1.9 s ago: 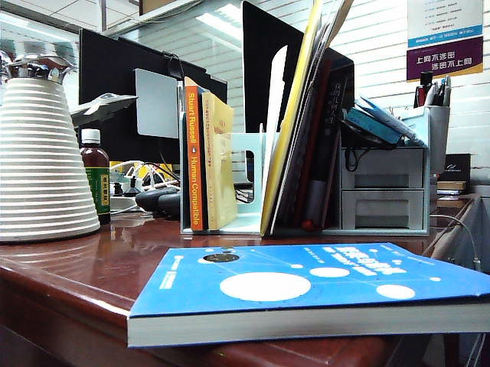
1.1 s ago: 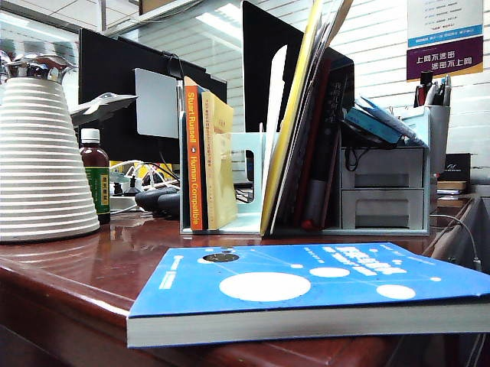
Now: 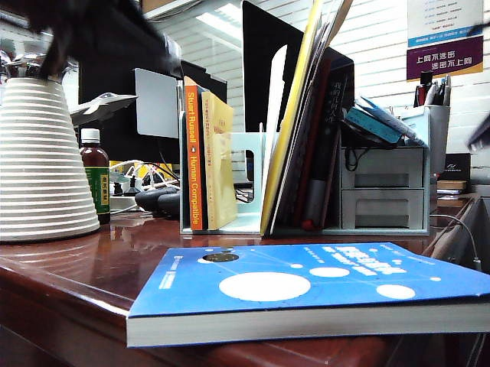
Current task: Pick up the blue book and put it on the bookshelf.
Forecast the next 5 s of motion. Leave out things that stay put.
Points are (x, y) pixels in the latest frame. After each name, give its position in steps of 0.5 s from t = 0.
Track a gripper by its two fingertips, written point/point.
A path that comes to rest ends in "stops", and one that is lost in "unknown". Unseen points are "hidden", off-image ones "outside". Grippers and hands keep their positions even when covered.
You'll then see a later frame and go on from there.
blue book: (306, 286) (305, 286) (304, 286) (304, 275) (310, 203) (307, 92) (296, 65) (274, 45) (252, 33) (242, 28) (241, 28)
robot's left gripper: (175, 56)/(175, 56) (184, 72)/(184, 72) (184, 72)/(184, 72) (184, 72)/(184, 72) (187, 53)/(187, 53) (180, 19)/outside (176, 20)/outside (189, 32)/outside (214, 63)/(228, 0) (236, 48)/outside (242, 46)/outside
robot's right gripper: (466, 145)/(467, 145) (441, 211)/outside (410, 261)/(481, 354) (415, 283)/(423, 295) (386, 172)/(390, 183) (368, 32)/(370, 45) (366, 1)/(367, 14) outside outside outside outside

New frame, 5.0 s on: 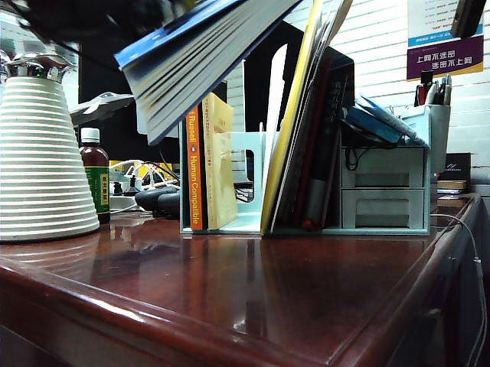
blue book: (241, 28) (245, 31) (254, 40) (268, 57) (267, 54) (258, 23) (247, 4) (237, 2) (226, 6) (214, 17) (216, 35)
robot's left gripper: (244, 49)/outside (265, 52)/outside (259, 14)/outside (257, 9)/outside (250, 19)/(248, 3) outside outside outside outside outside outside
robot's right gripper: outside outside outside outside outside/(416, 15) outside outside outside outside outside outside

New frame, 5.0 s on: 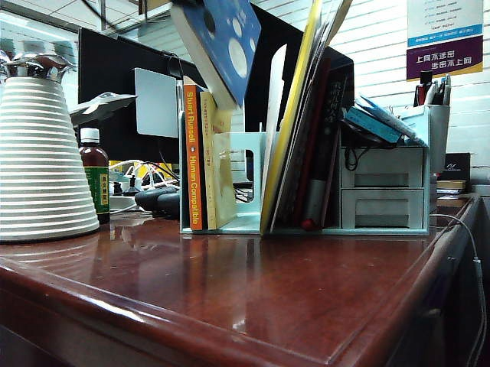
blue book: (217, 37) (228, 60) (237, 76) (237, 126) (236, 136) (235, 145) (235, 149) (240, 148) (242, 149) stops
robot's left gripper: outside (216, 7)/(224, 4) (230, 19)/(234, 17) (241, 62)/(248, 61) (242, 52)/(253, 49) (230, 29)/(243, 28) outside outside (214, 96)/(247, 93) (234, 117)/(239, 116) (234, 114)/(257, 112)

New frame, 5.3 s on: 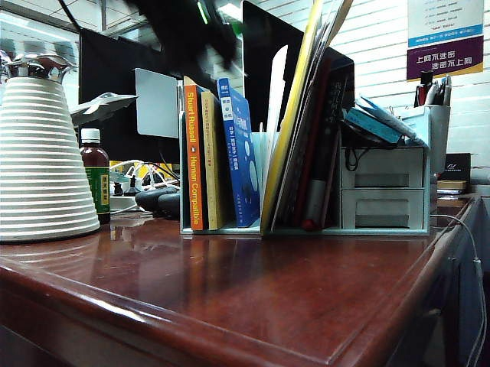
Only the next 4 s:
robot's left gripper: (221, 77)/(242, 75) outside (65, 42)/(65, 42) (67, 74)/(67, 74) outside outside stops
robot's right gripper: outside outside (437, 55)/(438, 55) (438, 61)/(438, 61) (438, 66)/(439, 66) (439, 66)/(439, 66) (439, 66)/(439, 66) outside outside

